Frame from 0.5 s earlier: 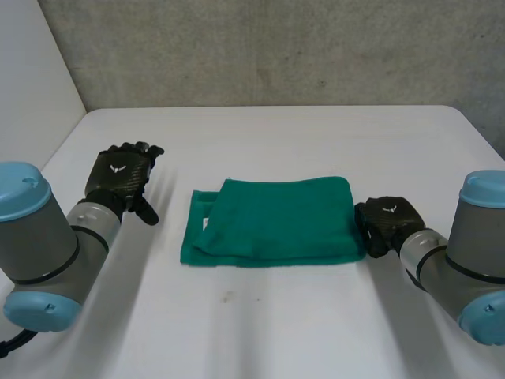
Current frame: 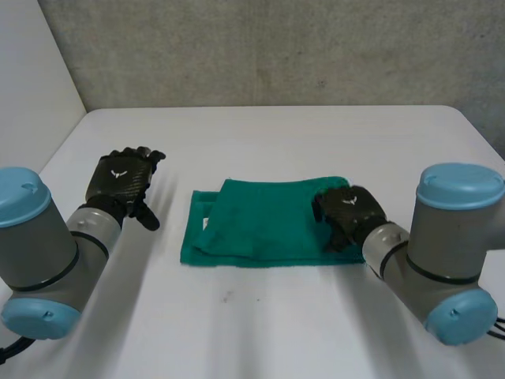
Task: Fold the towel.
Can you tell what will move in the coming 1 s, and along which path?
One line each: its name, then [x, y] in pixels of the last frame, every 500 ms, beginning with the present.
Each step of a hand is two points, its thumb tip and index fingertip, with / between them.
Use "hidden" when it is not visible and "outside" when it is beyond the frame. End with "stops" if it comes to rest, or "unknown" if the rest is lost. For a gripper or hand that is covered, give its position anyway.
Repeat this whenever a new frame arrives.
green towel: [276, 224] [273, 223] [253, 226]
left robot hand: [155, 227]/[163, 156] [157, 228]/[166, 157] [169, 211]/[174, 138]
right robot hand: [327, 249]/[318, 219] [339, 231]/[330, 197] [279, 242]/[257, 191]

